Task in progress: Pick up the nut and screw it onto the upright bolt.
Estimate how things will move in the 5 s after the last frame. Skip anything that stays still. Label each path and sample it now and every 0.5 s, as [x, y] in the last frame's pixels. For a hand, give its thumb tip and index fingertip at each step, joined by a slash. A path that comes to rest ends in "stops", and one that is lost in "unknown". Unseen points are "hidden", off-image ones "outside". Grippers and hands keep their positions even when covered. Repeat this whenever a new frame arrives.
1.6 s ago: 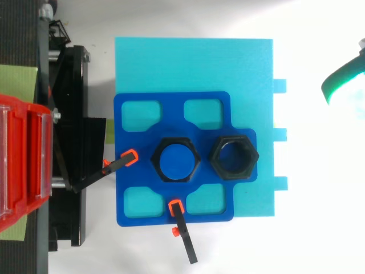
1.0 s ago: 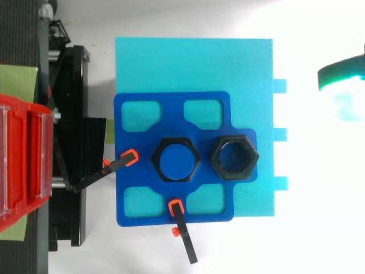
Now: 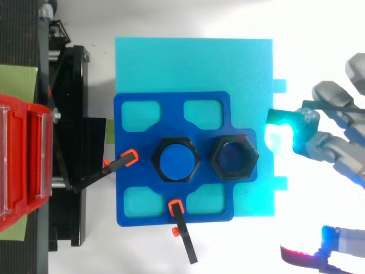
five-fingered robot hand: [300, 221]/[279, 146] [282, 215]/[265, 146] [266, 211]/[251, 147] [252, 209]/[237, 150] [242, 201]/[226, 144] [239, 193]/[224, 136] [243, 191]/[231, 134] [248, 192]/[241, 133] [246, 195]/[238, 135] [243, 195]/[235, 137] [240, 195]/[233, 139]

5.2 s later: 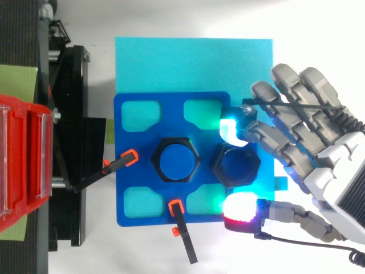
black hex nut: [236, 164] [237, 172] [244, 172] [254, 167] [249, 158] [197, 158] [168, 159] [173, 157] [177, 155] stops
five-fingered robot hand: [240, 195]/[233, 141] [238, 199]/[239, 147] [245, 198]/[244, 145] [257, 194]/[254, 138] [258, 193]/[246, 123] [211, 196]/[189, 121] [182, 194]/[156, 125] [186, 189]/[161, 125] [191, 185]/[167, 125] [191, 185]/[167, 127] [192, 186]/[168, 128]

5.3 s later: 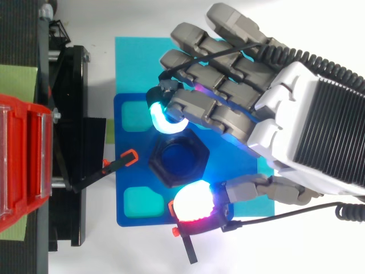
five-fingered robot hand: [192, 186]/[169, 129] [192, 187]/[168, 131] [193, 189]/[167, 134] [193, 190]/[166, 136] [195, 188]/[166, 134] [196, 186]/[166, 131] [197, 193]/[154, 128] [199, 217]/[141, 137] [202, 254]/[134, 167] [202, 265]/[139, 184] [201, 252]/[145, 176]

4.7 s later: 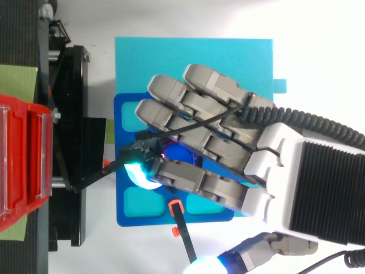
five-fingered robot hand: [201, 262]/[144, 184] [200, 246]/[145, 171] [201, 227]/[149, 156] [202, 203]/[160, 138] [200, 187]/[169, 131] [194, 185]/[162, 130] [184, 224]/[109, 143] [182, 235]/[120, 163] [179, 246]/[130, 183] [181, 231]/[138, 174] [184, 197]/[149, 145]

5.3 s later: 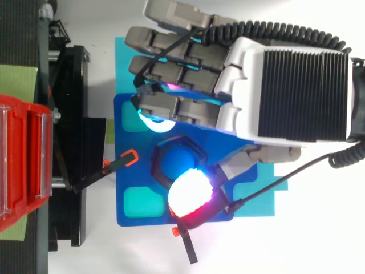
five-fingered robot hand: [186, 176]/[159, 128] [194, 174]/[149, 122] [199, 180]/[137, 124] [196, 214]/[121, 151] [199, 226]/[130, 165] [202, 207]/[147, 151] [204, 192]/[155, 138] [205, 183]/[151, 128] [206, 173]/[147, 118] [204, 194]/[139, 138] [201, 222]/[131, 166]

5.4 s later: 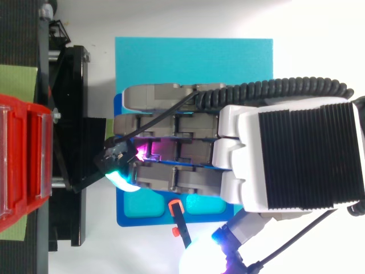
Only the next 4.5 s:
five-fingered robot hand: [199, 243]/[124, 187] [201, 235]/[130, 179] [203, 221]/[139, 167] [206, 196]/[158, 145] [209, 174]/[180, 131] [208, 175]/[151, 122] [204, 205]/[124, 154] [201, 235]/[114, 195] [203, 224]/[124, 184] [206, 210]/[139, 168]

